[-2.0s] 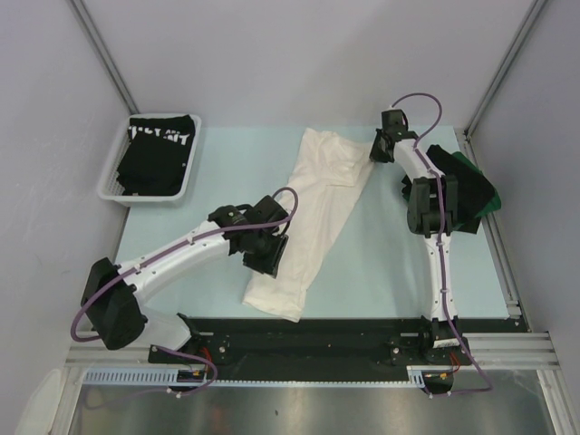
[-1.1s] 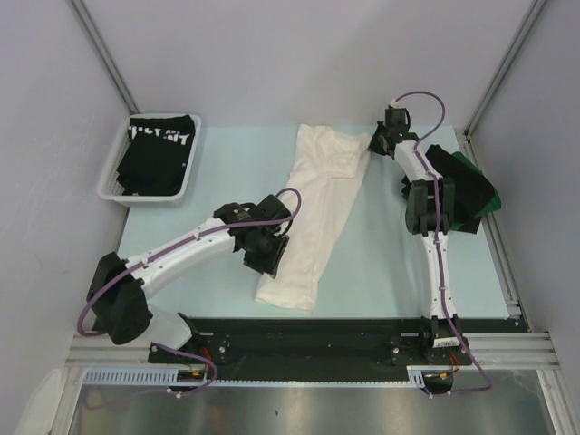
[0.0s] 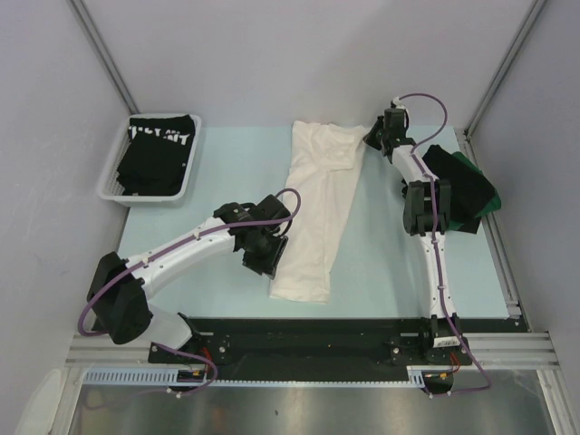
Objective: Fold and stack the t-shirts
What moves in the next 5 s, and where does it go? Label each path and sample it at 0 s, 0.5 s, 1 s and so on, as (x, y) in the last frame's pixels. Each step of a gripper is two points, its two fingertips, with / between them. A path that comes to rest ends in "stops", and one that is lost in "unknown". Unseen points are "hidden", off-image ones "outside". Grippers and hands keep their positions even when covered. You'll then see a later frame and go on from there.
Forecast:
robot's left gripper: (263, 272)/(273, 276) (266, 271)/(279, 275) (267, 277)/(280, 278) (265, 284)/(278, 284) (264, 291)/(276, 291) (272, 291)/(276, 291) stops
robot's right gripper: (366, 139)/(367, 140) (360, 135)/(382, 144) (341, 145)/(373, 144) (348, 191)/(379, 191) (351, 191)/(383, 193) (351, 231)/(380, 236) (340, 248)/(367, 253) (332, 273)/(356, 280) (314, 290)/(338, 297) (313, 296)/(337, 304) (312, 298)/(320, 301)

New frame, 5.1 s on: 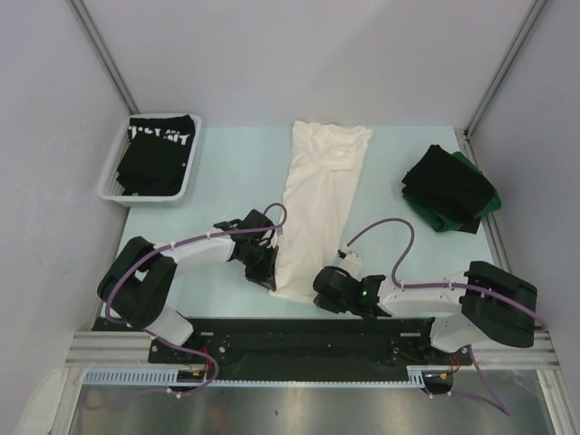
white t-shirt: (319, 205) (320, 203) (323, 197) (324, 188) (324, 184) (324, 179) (324, 177) stops
robot's left gripper: (275, 288)/(275, 288) (277, 286)/(277, 286) (286, 259)/(286, 259) (289, 234)/(289, 234) (292, 216)/(292, 216) (295, 195)/(295, 195) (297, 181)/(297, 181) (298, 174)/(298, 174) (302, 171)/(302, 171) (296, 172)/(299, 172) (288, 170)/(292, 170)
robot's right gripper: (316, 301)/(316, 301) (324, 297)/(324, 297) (334, 281)/(334, 281) (345, 248)/(345, 248) (343, 222)/(343, 222) (346, 203)/(346, 203) (347, 188)/(347, 188) (347, 179)/(347, 179) (348, 176)/(349, 176) (347, 175)/(355, 177) (341, 170)/(345, 171)

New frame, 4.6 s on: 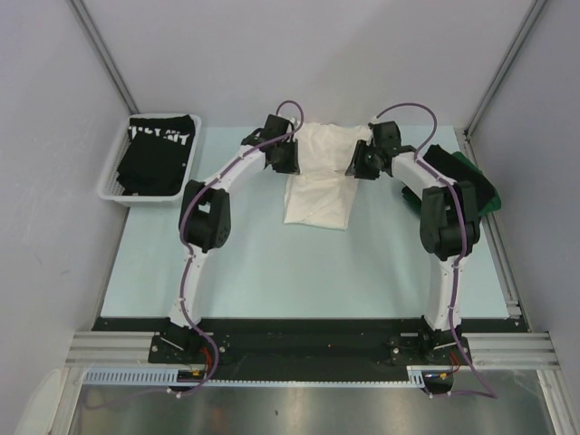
robot's left gripper: (295, 172)/(299, 172) (285, 170)/(290, 170) (273, 186)/(277, 186) (272, 195)/(275, 195) (273, 196)/(276, 196) (275, 197)/(278, 197) (275, 197)/(279, 197) (275, 200)/(278, 200) stops
robot's right gripper: (347, 174)/(355, 176) (338, 173)/(339, 173) (322, 188)/(322, 188) (320, 191)/(320, 191) (321, 180)/(321, 180) (320, 183)/(320, 183) (320, 182)/(320, 182) (325, 169)/(325, 169) (335, 161)/(335, 161) (323, 179)/(323, 179) (318, 185)/(318, 185)

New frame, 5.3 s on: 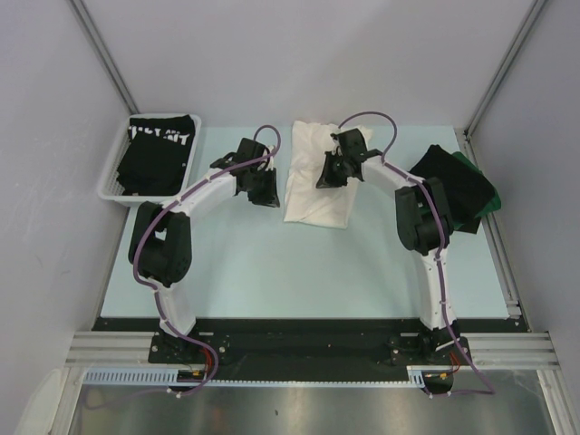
robot's left gripper: (276, 205)/(279, 205) (275, 205)/(278, 205) (275, 206)/(278, 206) (275, 206)/(278, 206) (274, 211)/(277, 210) (274, 209)/(277, 209) (272, 210)/(274, 210) (271, 212)/(274, 212) (270, 216)/(273, 216) (280, 219)/(284, 219) (283, 220)/(291, 219)
robot's right gripper: (318, 186)/(318, 186) (318, 184)/(318, 184) (324, 162)/(324, 162) (324, 169)/(324, 169) (315, 181)/(315, 181) (311, 188)/(311, 188) (315, 174)/(315, 174) (323, 170)/(323, 170) (319, 166)/(319, 166) (331, 164)/(338, 165) (350, 171)/(361, 172)

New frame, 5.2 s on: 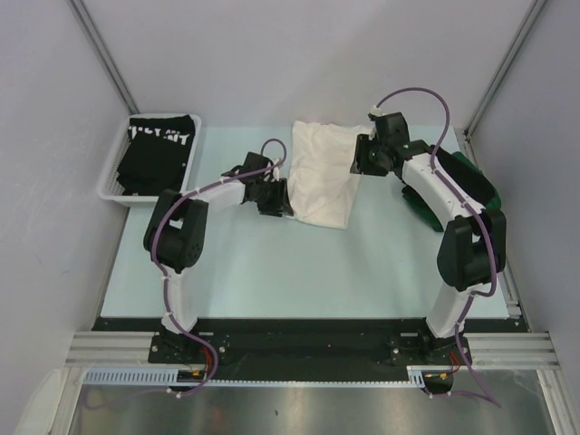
white t-shirt: (324, 173) (324, 173) (324, 173) (321, 177) (316, 183) (313, 186) (311, 189) (309, 191) (308, 195) (306, 207) (305, 221)
robot's left gripper: (282, 215)/(292, 214) (284, 216)/(292, 215) (290, 216)/(290, 216) (285, 222)/(285, 222) (278, 225)/(278, 225) (274, 232)/(274, 232) (274, 233)/(274, 233) (272, 237)/(272, 237) (271, 237)/(271, 237) (266, 245)/(266, 245) (258, 256)/(258, 256)
robot's right gripper: (352, 171)/(363, 172) (353, 177)/(365, 178) (353, 181)/(366, 183) (336, 218)/(354, 222) (343, 235)/(363, 242) (340, 248)/(358, 257) (329, 245)/(345, 253) (325, 248)/(333, 252) (328, 252)/(329, 252) (326, 258)/(326, 258) (320, 278)/(321, 279)

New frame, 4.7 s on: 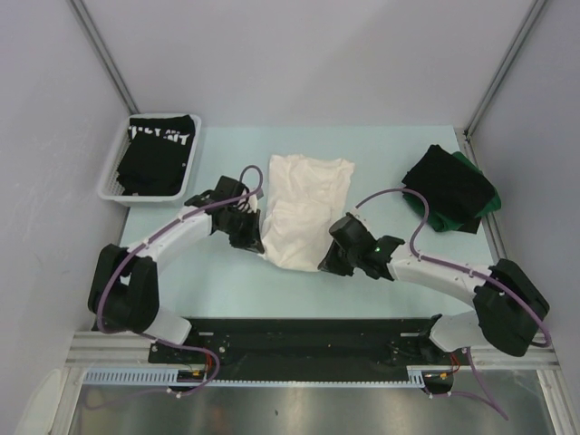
white t-shirt: (305, 212) (306, 221) (308, 213) (311, 206) (311, 203) (311, 197) stops
robot's left gripper: (263, 251)/(263, 251) (259, 246)/(259, 246) (275, 210)/(275, 210) (283, 187)/(283, 187) (286, 174)/(286, 174) (286, 166)/(286, 166) (285, 168)/(285, 168) (286, 173)/(286, 173) (278, 170)/(283, 169) (271, 162)/(277, 161) (255, 189)/(261, 189)
robot's right gripper: (320, 267)/(321, 267) (327, 269)/(328, 269) (343, 232)/(344, 232) (349, 209)/(349, 210) (352, 193)/(352, 193) (350, 181)/(351, 181) (347, 179)/(348, 179) (347, 182)/(347, 182) (339, 171)/(362, 180) (332, 162)/(359, 165) (327, 181)/(327, 181)

